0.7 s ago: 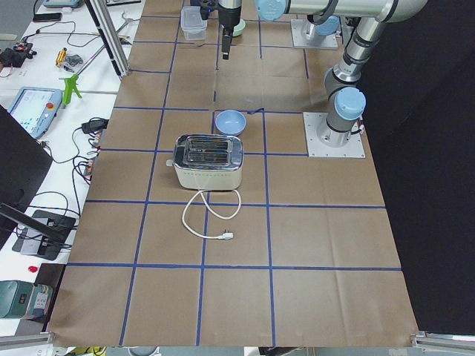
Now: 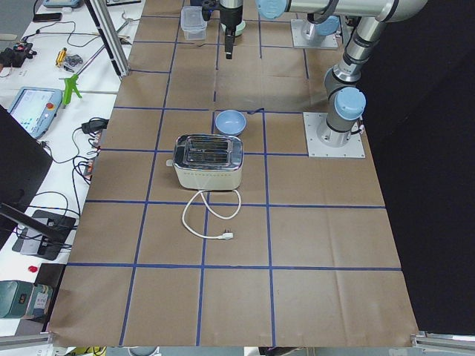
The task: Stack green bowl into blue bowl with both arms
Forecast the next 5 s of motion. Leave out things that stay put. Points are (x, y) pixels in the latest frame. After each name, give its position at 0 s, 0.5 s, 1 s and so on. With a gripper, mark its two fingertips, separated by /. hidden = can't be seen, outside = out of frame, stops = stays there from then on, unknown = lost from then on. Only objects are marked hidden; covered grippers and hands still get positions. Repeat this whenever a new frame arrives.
blue bowl: (230, 122) (230, 122) (230, 122) (230, 122) (230, 122) (230, 122) (229, 121) (220, 101) (214, 82) (216, 66) (217, 67)
robot's left gripper: (229, 59)/(231, 45) (231, 60)/(232, 45) (230, 61)/(231, 47) (229, 85)/(230, 71) (231, 110)/(232, 96) (232, 120)/(233, 107) (232, 118)/(232, 114) (223, 103)/(224, 102) (216, 72)/(216, 71) (221, 59)/(221, 59) (224, 65)/(226, 63)
robot's right gripper: outside outside outside outside (231, 16)/(232, 8) (236, 24)/(235, 16) (236, 27)/(236, 20) (235, 24)/(235, 23) (229, 12)/(229, 11) outside outside

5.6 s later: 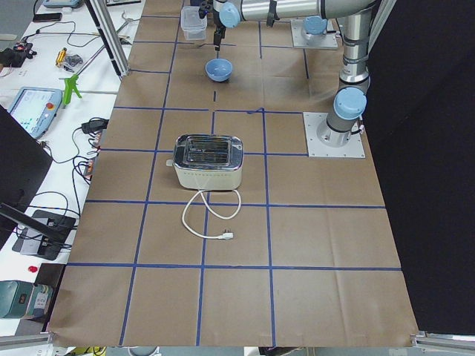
green bowl: hidden (217, 8) (215, 27) (213, 48) (214, 55) (216, 61) (217, 64) stops
robot's left gripper: (218, 51)/(223, 40) (227, 47)/(229, 34) (231, 54)/(232, 40) stops
robot's right gripper: outside outside (216, 25)/(216, 25) (217, 43)/(218, 43) (223, 54)/(223, 54) (221, 57)/(222, 56) (221, 58)/(223, 55) (217, 39)/(222, 32) (228, 4)/outside outside outside

